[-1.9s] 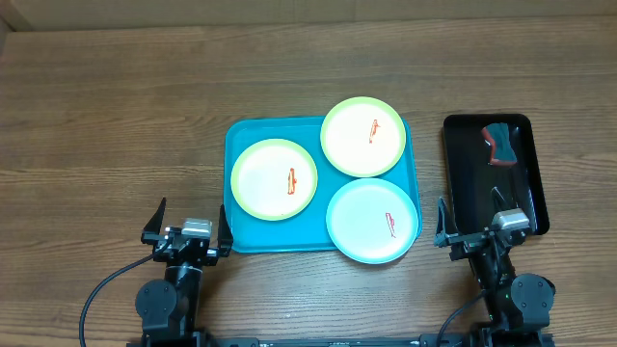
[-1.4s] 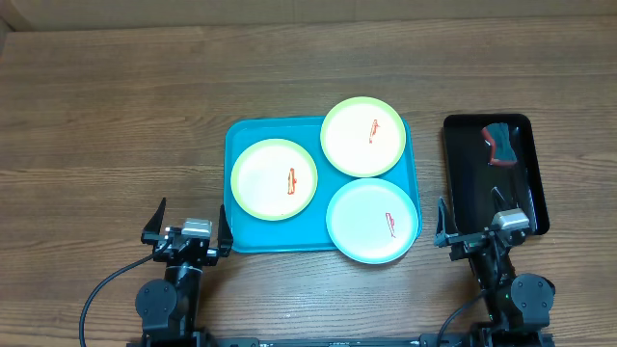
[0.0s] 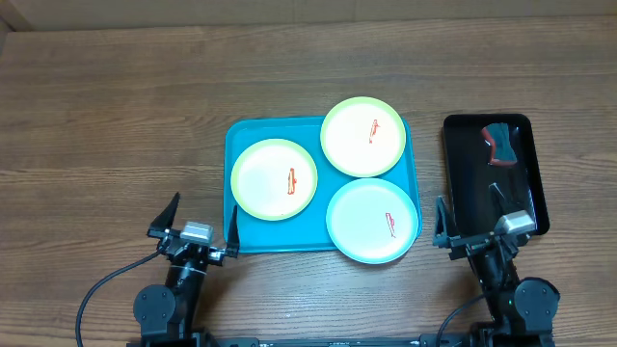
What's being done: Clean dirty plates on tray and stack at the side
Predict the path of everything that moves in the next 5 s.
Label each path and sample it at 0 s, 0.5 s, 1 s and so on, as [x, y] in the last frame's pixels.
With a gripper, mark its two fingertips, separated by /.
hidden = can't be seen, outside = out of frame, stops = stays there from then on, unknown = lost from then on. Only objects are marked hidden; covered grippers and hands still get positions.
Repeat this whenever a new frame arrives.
left gripper: [178, 193]/[235, 205] [222, 167]/[238, 176] [265, 141]/[241, 147] [258, 157]/[231, 168] [255, 168]/[231, 173] [255, 167]/[233, 171] [255, 168]/[238, 171] [253, 171]/[240, 173] stops
right gripper: [439, 197]/[493, 184] [457, 151]/[487, 163] [476, 106]/[481, 143] [459, 113]/[465, 144] [460, 113]/[466, 144] [461, 114]/[466, 144] [484, 114]/[486, 148] [496, 122]/[497, 155] [495, 132]/[498, 158] [495, 127]/[500, 152] [494, 126]/[501, 149]

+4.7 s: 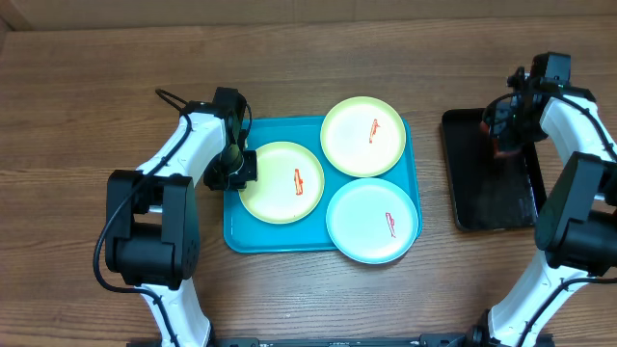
red and green sponge: [499, 139] [498, 143] [495, 151] [473, 149] [444, 141] [391, 156] [337, 170] [304, 176] [303, 169] [300, 167] [295, 173]
right gripper: [495, 125]/[501, 149] [493, 130]/[500, 152] [493, 139]/[496, 161] [472, 137]/[476, 159] [443, 129]/[447, 151] [388, 144]/[392, 165] [333, 160]/[338, 180] [300, 166]/[304, 185] [299, 158]/[304, 177] [295, 157]/[302, 175] [291, 164]/[298, 181]

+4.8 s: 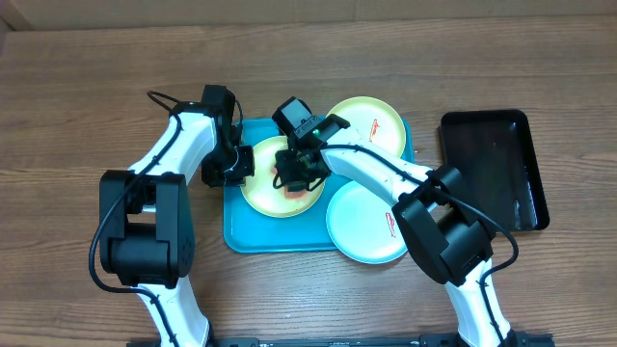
yellow plate: [282, 176] [282, 176] [282, 178] [282, 177] [282, 176] [281, 174] [269, 172] [212, 157] [142, 140] [145, 129] [189, 118]
red and green sponge: [293, 180] [299, 163] [304, 185] [322, 138] [470, 129] [495, 166] [483, 169] [476, 148] stops
left gripper: [252, 169]/[240, 173] [252, 169]/[240, 173] [252, 169]/[240, 173] [252, 168]/[240, 172] [251, 167]/[240, 171] [251, 166]/[239, 170] [242, 161]/[231, 165] [199, 137]/[189, 142] [130, 144]/[134, 150] [128, 138]/[137, 143] [169, 125]/[180, 127]
right gripper: [288, 171]/[296, 188] [294, 153]/[300, 172] [298, 174]/[305, 194] [317, 127]/[324, 147] [468, 117]/[473, 138] [494, 155]/[497, 174] [480, 158]/[486, 178] [471, 136]/[479, 157] stops

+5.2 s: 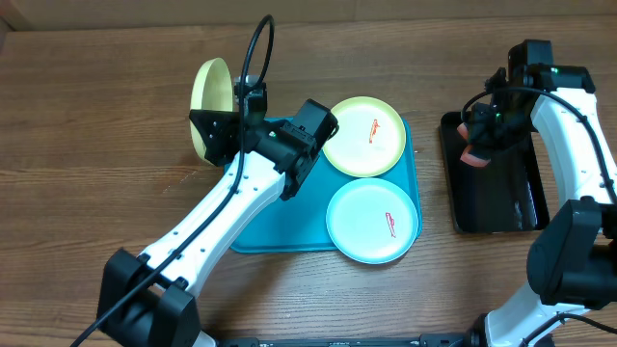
yellow plate: [212, 112] [191, 142] [171, 170] stops
light blue plate: [372, 221] [372, 221] [372, 221] [372, 221] [372, 221] [374, 220] [358, 214] [312, 200] [299, 192] [299, 188] [301, 186]
red and green sponge: [474, 146] [474, 146] [474, 147] [474, 147] [474, 147] [474, 148] [445, 148] [373, 146] [328, 171] [313, 187] [303, 192]
left gripper: [193, 119]/[203, 120] [164, 151]/[165, 155] [139, 180]/[131, 188] [191, 157]/[177, 165] [283, 158]/[262, 165] [345, 195]/[327, 201] [328, 195]/[315, 200] [287, 182]/[274, 188] [270, 176]/[257, 181] [268, 172]/[256, 178] [269, 171]/[257, 176]
right gripper: [469, 134]/[477, 155] [469, 134]/[477, 156] [469, 135]/[477, 156] [469, 136]/[477, 157] [469, 136]/[477, 157] [469, 136]/[477, 158] [441, 136]/[449, 158] [368, 134]/[377, 156] [323, 160]/[330, 180] [307, 176]/[315, 195] [297, 181]/[306, 200]

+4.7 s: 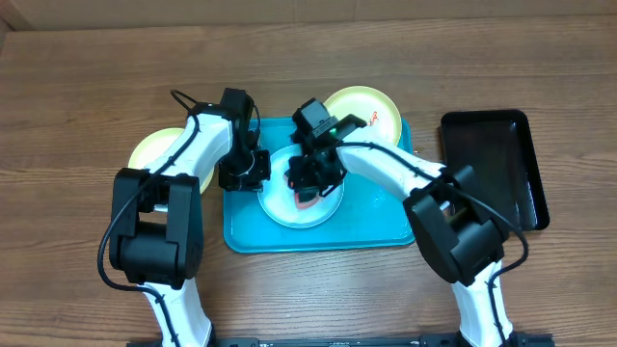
light blue plate: [301, 186] [301, 186] [302, 185] [304, 184] [298, 184] [291, 184] [246, 153] [243, 129] [236, 124] [236, 124] [262, 162]
red and green sponge: [305, 189] [302, 193] [299, 198] [304, 199] [317, 164] [328, 125] [418, 85] [468, 79] [469, 82] stops
left gripper: [269, 171]/[256, 176] [269, 171]/[257, 176] [269, 171]/[258, 176] [270, 171]/[260, 176] [265, 170]/[255, 175] [260, 170]/[249, 174] [234, 149]/[220, 153] [204, 142]/[214, 146] [211, 124]/[218, 133] [211, 123]/[218, 132] [228, 146]/[232, 154]
right gripper: [299, 178]/[308, 198] [296, 182]/[306, 201] [294, 187]/[304, 204] [299, 188]/[310, 205] [313, 153]/[321, 171] [323, 114]/[330, 134] [415, 72]/[422, 96] [464, 65]/[470, 92] [466, 68]/[471, 94] stops

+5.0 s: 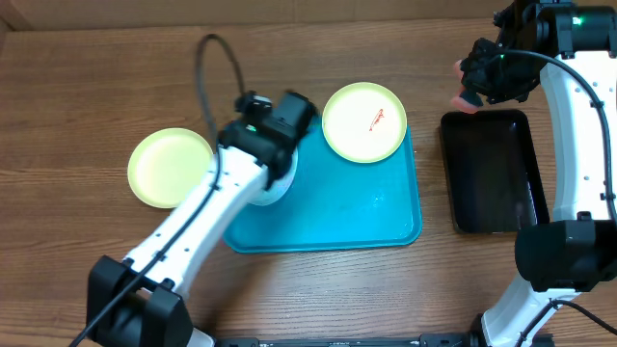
yellow plate: [363, 122] [363, 122] [363, 122] [363, 122] [363, 122] [363, 122] [364, 122] [363, 131] [331, 154] [315, 164] [317, 175]
light blue plate: [262, 162] [195, 143] [164, 156] [174, 165] stops
red and green sponge: [469, 86] [469, 86] [469, 87] [469, 88] [469, 89] [469, 91] [469, 92] [469, 93] [469, 93] [469, 93] [427, 90]
left gripper: [228, 146]/[232, 154] [171, 147]/[158, 154] [136, 169]/[127, 178] [149, 172]/[138, 180] [173, 137]/[154, 150] [293, 102]/[273, 113] [339, 118]/[319, 123] [336, 130]/[323, 133] [306, 145]/[292, 149] [294, 149]/[278, 154] [292, 159]/[278, 165]
right gripper: [466, 72]/[471, 98] [466, 72]/[471, 98] [466, 73]/[471, 99] [466, 74]/[471, 100] [466, 75]/[471, 101] [466, 77]/[471, 103] [466, 78]/[471, 104] [466, 78]/[471, 104] [466, 79]/[471, 105] [466, 79]/[471, 105] [423, 76]/[430, 101]

